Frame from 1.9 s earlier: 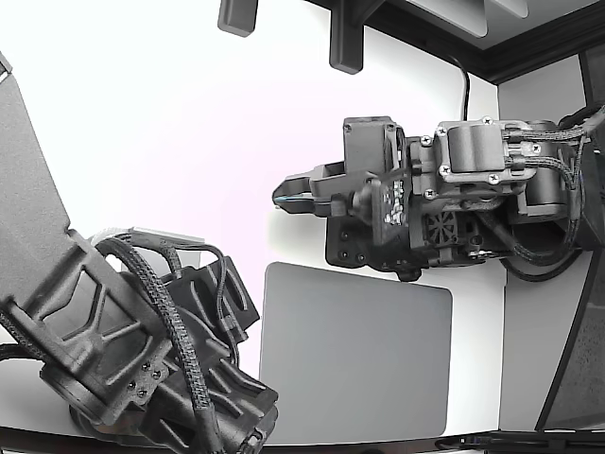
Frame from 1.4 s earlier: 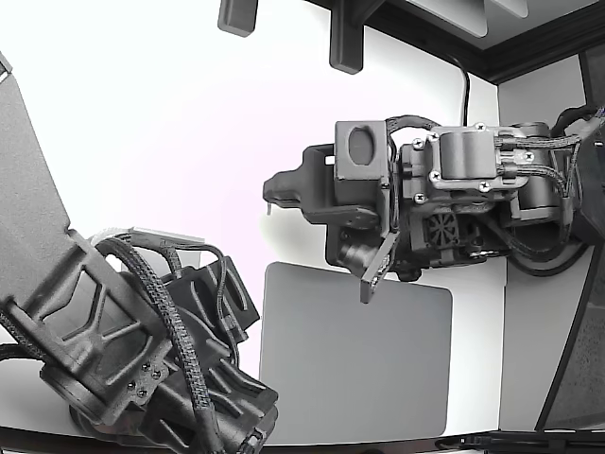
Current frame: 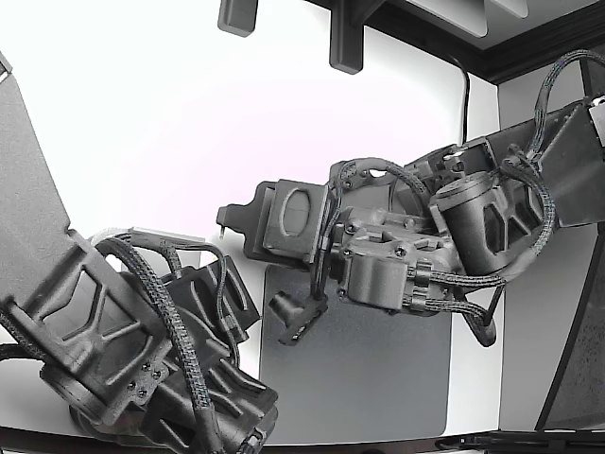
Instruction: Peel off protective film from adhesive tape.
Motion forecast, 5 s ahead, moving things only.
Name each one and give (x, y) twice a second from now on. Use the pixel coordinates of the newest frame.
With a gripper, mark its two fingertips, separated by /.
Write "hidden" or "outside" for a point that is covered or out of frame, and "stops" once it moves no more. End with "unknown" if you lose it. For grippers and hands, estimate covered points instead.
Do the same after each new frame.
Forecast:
right gripper: (218, 219)/(218, 216) (213, 222)/(213, 219) (212, 226)/(212, 223) (211, 227)/(211, 224) stops

